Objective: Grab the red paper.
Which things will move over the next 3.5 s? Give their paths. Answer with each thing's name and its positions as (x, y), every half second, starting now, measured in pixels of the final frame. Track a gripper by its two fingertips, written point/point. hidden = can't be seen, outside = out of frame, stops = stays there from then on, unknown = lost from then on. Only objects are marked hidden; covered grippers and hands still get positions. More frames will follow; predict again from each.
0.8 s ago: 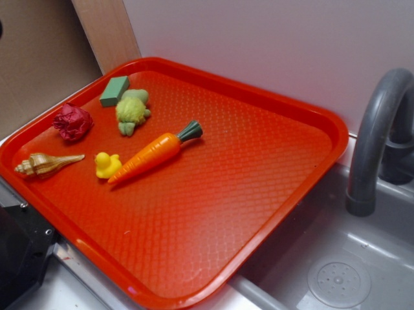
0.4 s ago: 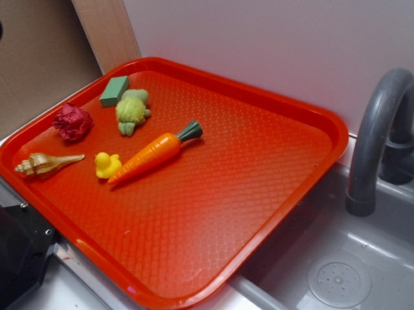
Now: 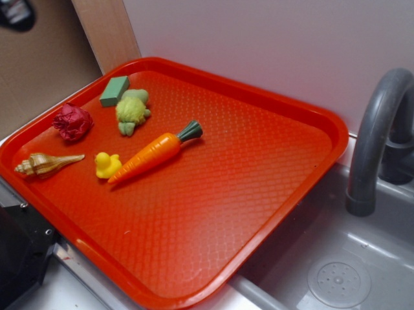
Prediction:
crumpled red paper: (73, 122) (73, 122) (73, 122) (73, 122) (69, 122) (65, 100) (77, 72) (106, 42)
robot's right gripper: outside/(28, 25) outside/(82, 4) (57, 51)/(87, 67) (61, 90)/(88, 111) (59, 111)/(83, 133) (56, 111)/(75, 127) (71, 71)/(92, 86) (105, 27)/(135, 37)

